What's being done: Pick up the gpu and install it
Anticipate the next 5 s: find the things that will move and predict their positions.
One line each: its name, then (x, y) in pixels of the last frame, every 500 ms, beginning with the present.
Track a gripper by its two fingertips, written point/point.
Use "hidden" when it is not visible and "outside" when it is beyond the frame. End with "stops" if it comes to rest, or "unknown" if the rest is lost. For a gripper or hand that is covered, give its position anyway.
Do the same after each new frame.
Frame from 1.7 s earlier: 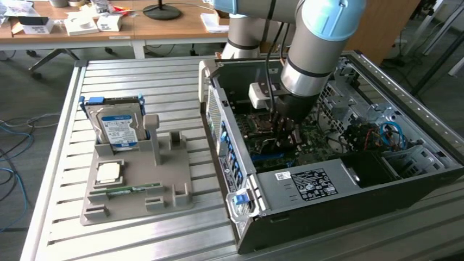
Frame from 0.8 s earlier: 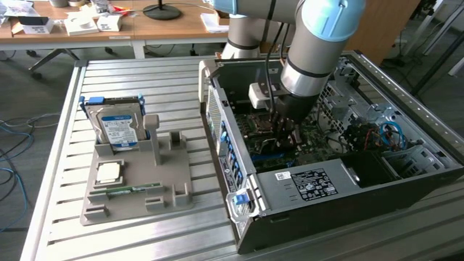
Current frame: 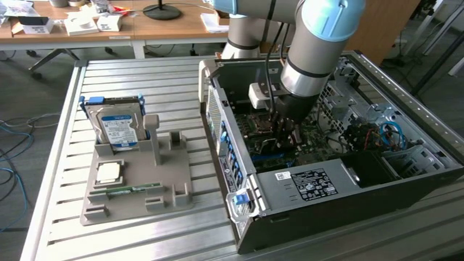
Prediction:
gripper: (273, 140)/(277, 148) (273, 140)/(277, 148) (274, 139)/(278, 147) (275, 137)/(278, 145) (276, 133)/(280, 142) (278, 129)/(281, 137) (279, 125)/(283, 133) (281, 120)/(285, 129) (282, 117)/(286, 126) (283, 114)/(287, 123) (284, 112)/(288, 120)

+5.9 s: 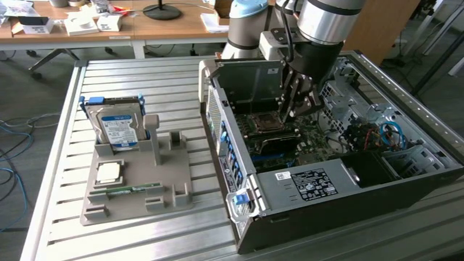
gripper: (284, 112)/(288, 120) (284, 112)/(288, 120) (285, 114)/(287, 118) (286, 116)/(286, 116) (286, 116)/(286, 116) (283, 124)/(283, 125) (282, 127)/(282, 127) (281, 129)/(281, 129) (279, 131)/(279, 131) stops

